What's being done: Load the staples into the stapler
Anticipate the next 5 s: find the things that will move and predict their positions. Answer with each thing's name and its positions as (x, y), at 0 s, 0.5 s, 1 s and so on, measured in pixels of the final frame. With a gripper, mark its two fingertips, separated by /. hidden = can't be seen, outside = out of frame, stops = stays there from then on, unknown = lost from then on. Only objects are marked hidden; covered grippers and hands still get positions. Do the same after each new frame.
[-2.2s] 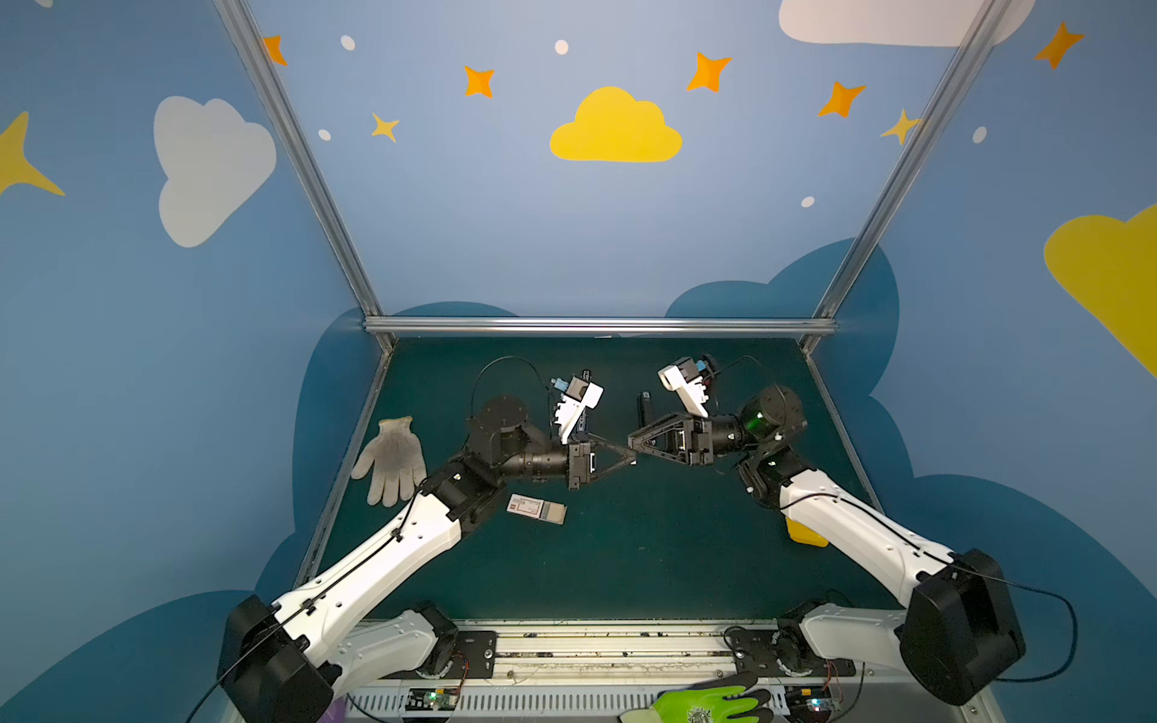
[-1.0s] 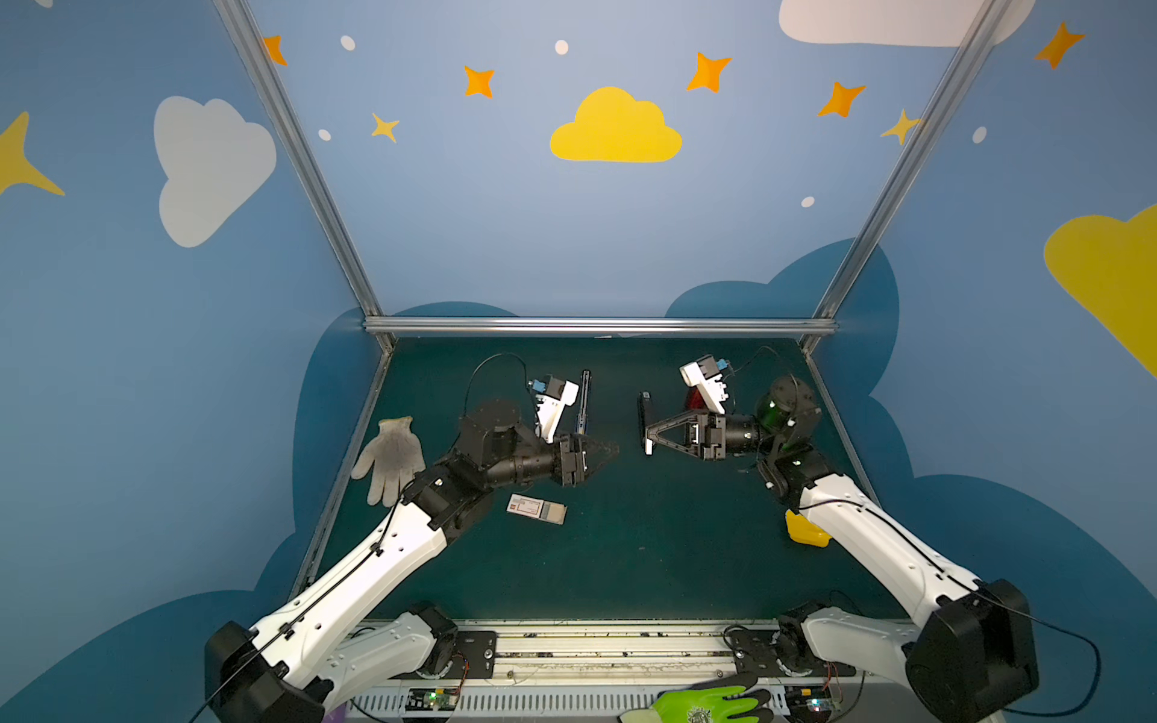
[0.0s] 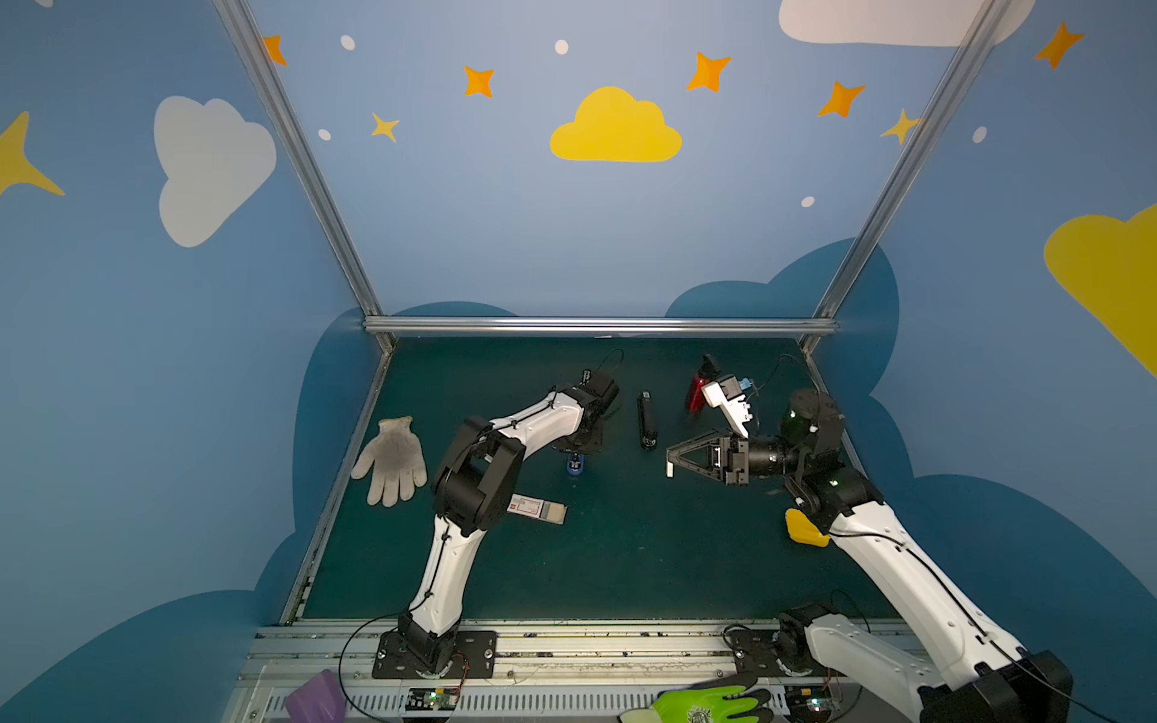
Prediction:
blue stapler: (580, 423) (595, 441) (608, 452) stops
silver staple strip: (669, 470) (673, 470) (678, 465) (665, 452) (639, 441) (621, 444) (611, 448) (607, 448) hidden hidden hidden
left gripper: (586, 450)/(571, 450) (602, 468)/(588, 468) (623, 485)/(605, 485) (595, 480)/(585, 491) (577, 475)/(572, 492) (585, 475)/(580, 492) stops
right gripper: (667, 452)/(667, 459) (669, 452)/(669, 459) (676, 450)/(676, 456) (663, 440)/(663, 445) (636, 430)/(638, 437) (617, 435)/(621, 441) (607, 441)/(613, 445) (604, 441)/(609, 445) (604, 443)/(610, 447) (606, 448)/(611, 451) (607, 457)/(613, 459)

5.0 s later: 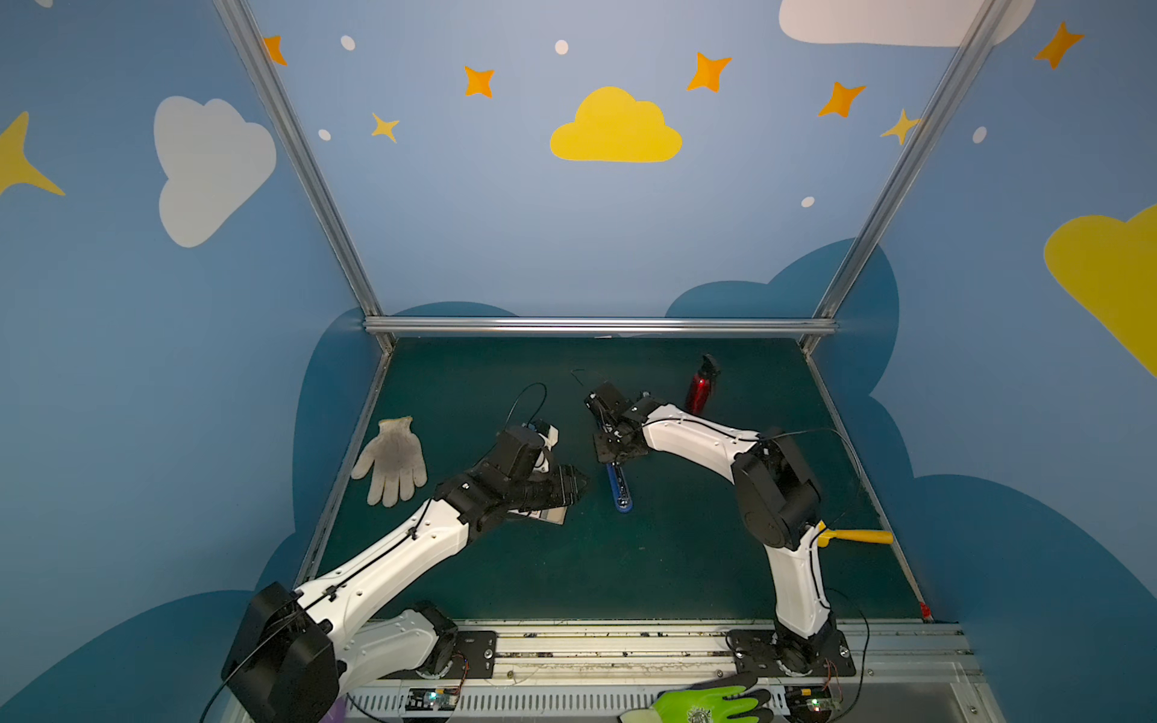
blue stapler: (611, 454) (611, 454) (611, 454) (611, 454) (611, 454) (611, 454) (611, 454) (611, 454) (610, 453) (594, 450) (582, 447)
left gripper: (589, 475)/(584, 492) (590, 477)/(585, 491) (587, 475)/(582, 490) (586, 474)/(580, 490) (586, 474)/(580, 490) (586, 474)/(581, 490) (589, 476)/(583, 491) (595, 476)/(587, 492) (625, 470)/(604, 473) (595, 468)/(577, 464) (580, 459)/(562, 452)
right gripper: (607, 457)/(613, 459) (609, 461)/(614, 462) (607, 445)/(613, 446) (608, 446)/(613, 448) (610, 455)/(615, 457) (613, 468)/(619, 470) (624, 480)/(629, 482) (647, 481)/(652, 485) (683, 498)/(688, 502) (675, 492)/(680, 498) (671, 483)/(676, 491)

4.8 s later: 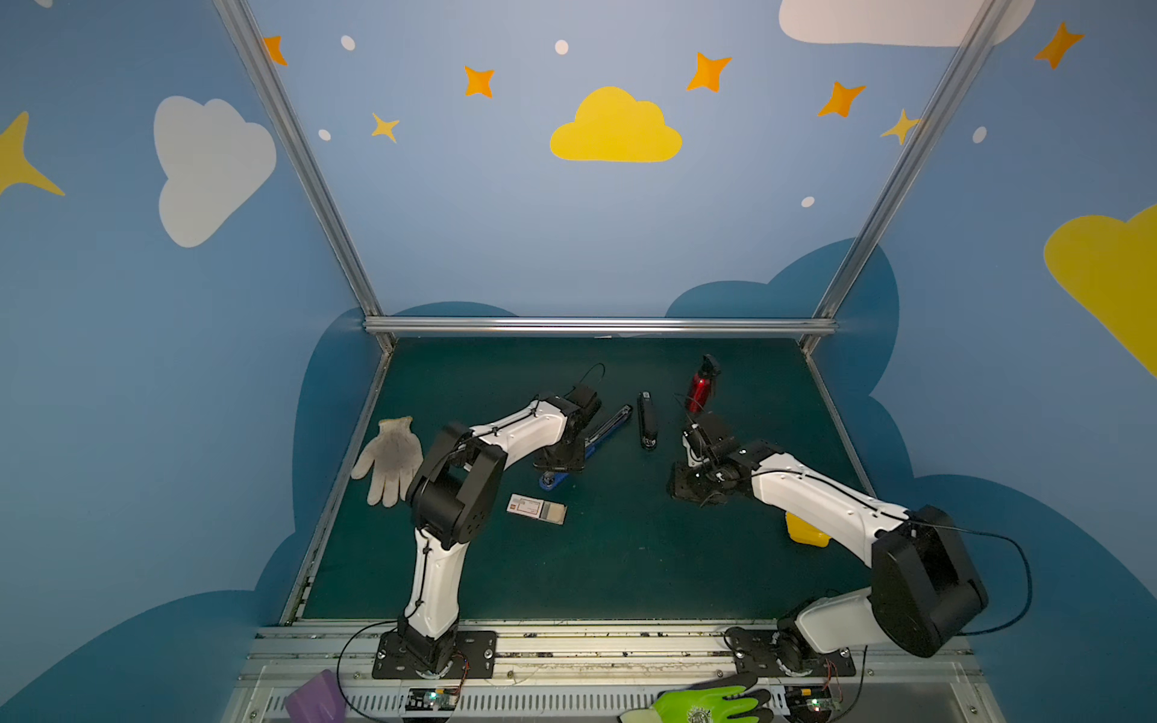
silver staple strip: hidden (566, 457) (566, 457) (562, 474) stops
left gripper: (578, 466)/(562, 459) (582, 450)/(562, 443) (611, 428)/(591, 421) (594, 445)/(578, 439) (588, 452)/(574, 447) (590, 454)/(575, 449) (592, 457)/(577, 452) (591, 460)/(577, 455) (572, 484)/(558, 477) (555, 512)/(540, 504) (553, 514)/(540, 505)
right gripper: (671, 488)/(676, 495) (671, 477)/(676, 486) (676, 465)/(682, 477) (653, 432)/(656, 450) (628, 409)/(630, 427) (607, 399)/(611, 412) stops

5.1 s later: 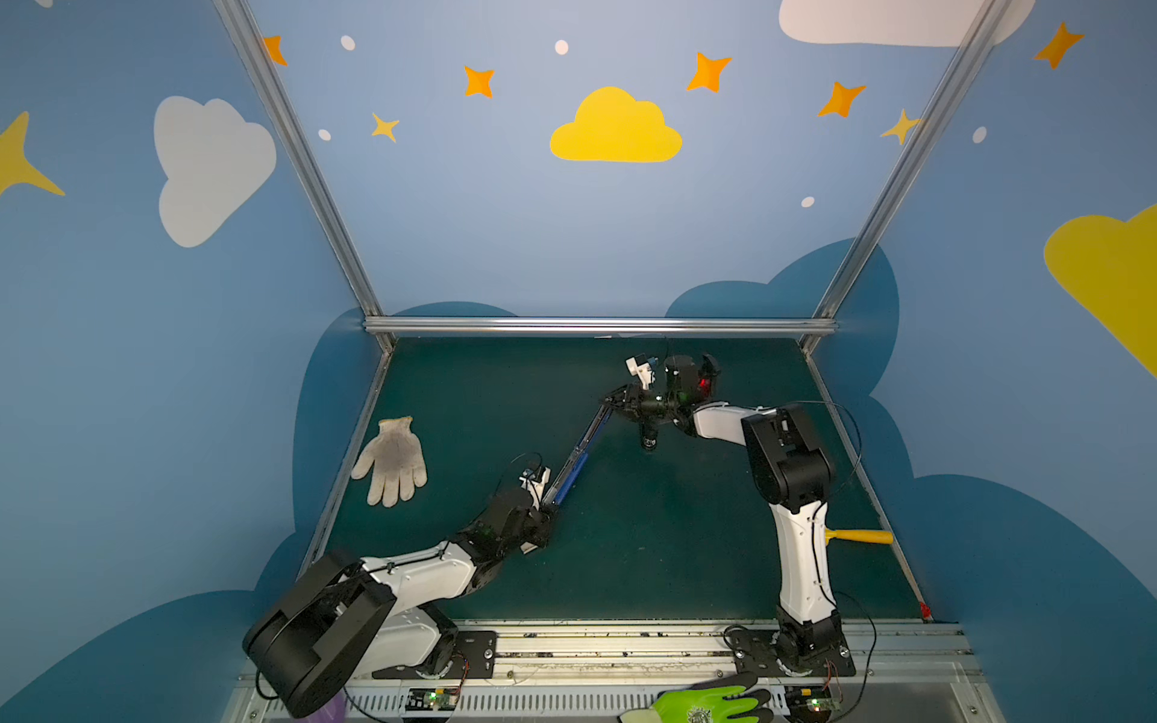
blue stapler: (575, 463) (577, 463) (581, 467) (584, 470) (586, 472) (584, 476) (580, 478) (578, 482) (579, 483) (589, 474) (598, 469)
left gripper: (553, 513)/(541, 504) (557, 510)/(544, 501) (561, 510)/(549, 499) (564, 509)/(551, 498) (566, 508)/(553, 497) (566, 508)/(553, 497) (568, 504)/(556, 493) (570, 501)/(559, 490) (573, 499)/(562, 488) (585, 492)/(572, 484) (597, 487)/(584, 480)
right gripper: (602, 398)/(606, 407) (602, 398)/(606, 407) (607, 399)/(610, 408) (602, 403)/(606, 413) (595, 408)/(600, 418) (586, 418)/(592, 427) (578, 428)/(584, 437) (571, 446)/(576, 456) (580, 467)/(584, 478) (613, 472)/(616, 483) (631, 478)/(635, 486)

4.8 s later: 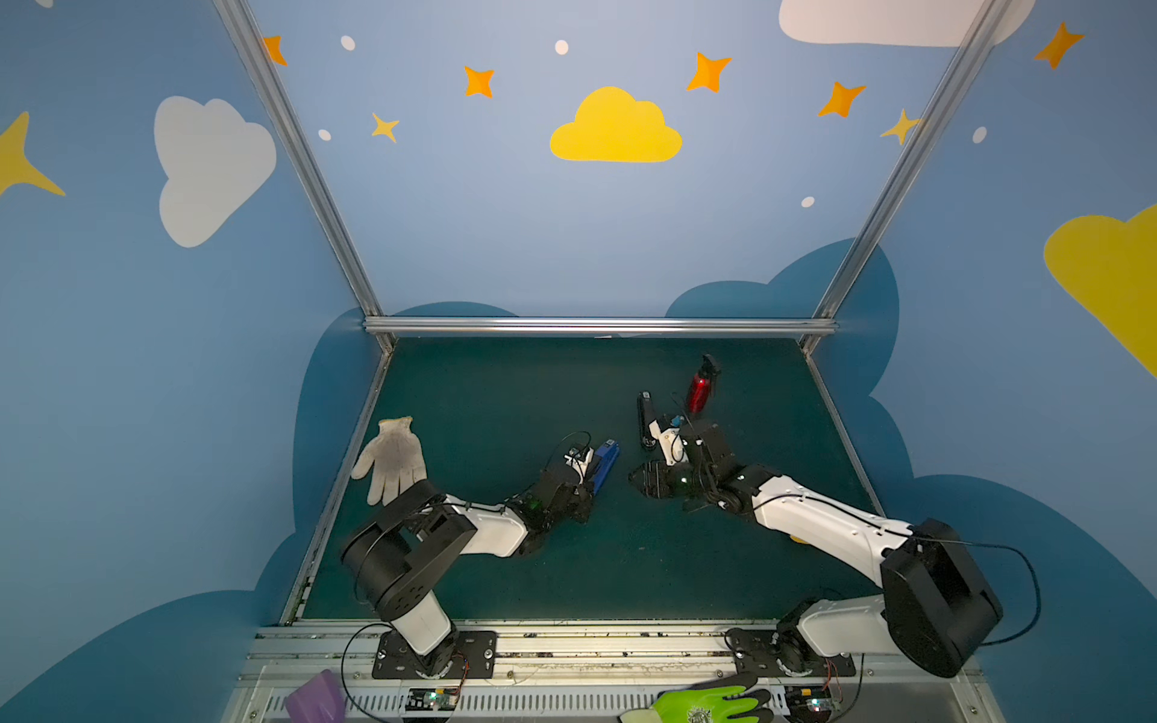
blue stapler: (598, 468) (598, 470) (598, 472) (598, 474) (598, 474) (598, 474) (596, 461) (598, 425) stops
left gripper: (597, 488)/(584, 481) (598, 486)/(585, 480) (600, 484)/(586, 478) (602, 483)/(588, 477) (603, 483)/(588, 478) (604, 483)/(588, 479) (603, 467)/(586, 465) (606, 430)/(589, 428) (615, 432)/(580, 428) (580, 440)/(567, 419) (546, 451)/(546, 422)
right gripper: (629, 475)/(633, 484) (634, 481)/(638, 489) (640, 486)/(642, 494) (645, 492)/(647, 499) (648, 497)/(650, 504) (651, 499)/(653, 506) (660, 500)/(662, 507) (674, 508)/(676, 515) (676, 502)/(678, 519) (671, 461)/(673, 481) (680, 439)/(683, 462)

